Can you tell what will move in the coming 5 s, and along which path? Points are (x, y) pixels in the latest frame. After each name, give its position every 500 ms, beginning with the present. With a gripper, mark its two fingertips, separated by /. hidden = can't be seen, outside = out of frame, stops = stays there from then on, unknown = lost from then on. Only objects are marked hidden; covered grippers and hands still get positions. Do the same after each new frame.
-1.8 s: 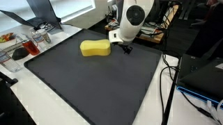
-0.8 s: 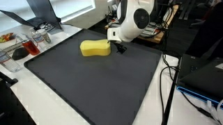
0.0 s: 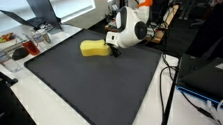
yellow sponge: (95, 48) (95, 48) (94, 48) (92, 47) (87, 39) (83, 31) (87, 30) (88, 28) (86, 23) (83, 13) (76, 3)
gripper: (105, 45)/(111, 54) (104, 45)/(110, 55) (103, 46)/(107, 54) (103, 47)/(105, 50) (98, 39)/(99, 41) (92, 22)/(93, 23) (98, 17)/(100, 18) (99, 17)/(101, 18) (91, 8)/(94, 9) outside outside

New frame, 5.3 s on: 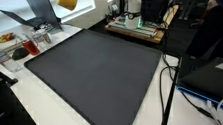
yellow sponge: (69, 0) (77, 6) (86, 21) (91, 35) (92, 41) (92, 44) (92, 47) stops
gripper: outside outside outside outside outside outside outside (94, 7)/(113, 6) (104, 20)/(123, 21) (114, 31)/(129, 31) (117, 42)/(131, 40)

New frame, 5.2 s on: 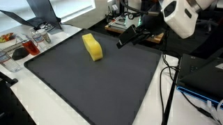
gripper: (118, 46)/(132, 43) (122, 45)/(134, 43) (120, 41)/(132, 41) (116, 39)/(127, 41) (116, 40)/(128, 41) (115, 40)/(126, 41) (107, 35)/(118, 37) (98, 31)/(110, 34) (94, 34)/(105, 36) (92, 29)/(103, 31) (93, 25)/(103, 26)

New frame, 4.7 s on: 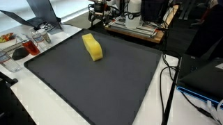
gripper: (93, 27)/(103, 29) (93, 25)/(103, 26) (91, 26)/(99, 27) (88, 28)/(93, 29) (81, 20)/(83, 18) (73, 19)/(72, 18) (68, 20)/(68, 22) (62, 22)/(65, 26) (58, 22)/(62, 27) (62, 28)/(69, 31) (65, 35)/(76, 38)

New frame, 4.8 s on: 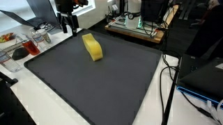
yellow sponge: (92, 47) (92, 47) (92, 47) (92, 47) (92, 47) (92, 47) (93, 47) (91, 46) (90, 40) (92, 25) (94, 10)
gripper: (67, 33)/(75, 36) (61, 37)/(75, 38) (66, 41)/(81, 39) (82, 45)/(94, 40) (84, 44)/(95, 39) (86, 44)/(97, 39) (90, 47)/(100, 41) (88, 45)/(94, 43) (87, 41)/(89, 41) (89, 22)/(90, 22) outside

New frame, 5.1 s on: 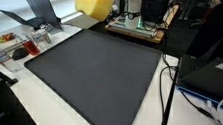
yellow sponge: (94, 6) (104, 0) (106, 0) (115, 13) (140, 55) (136, 55) stops
gripper: outside outside outside outside outside outside (112, 8)/(130, 6) (111, 9)/(130, 7) (122, 23)/(140, 18) (121, 42)/(137, 35) (121, 55)/(134, 47)

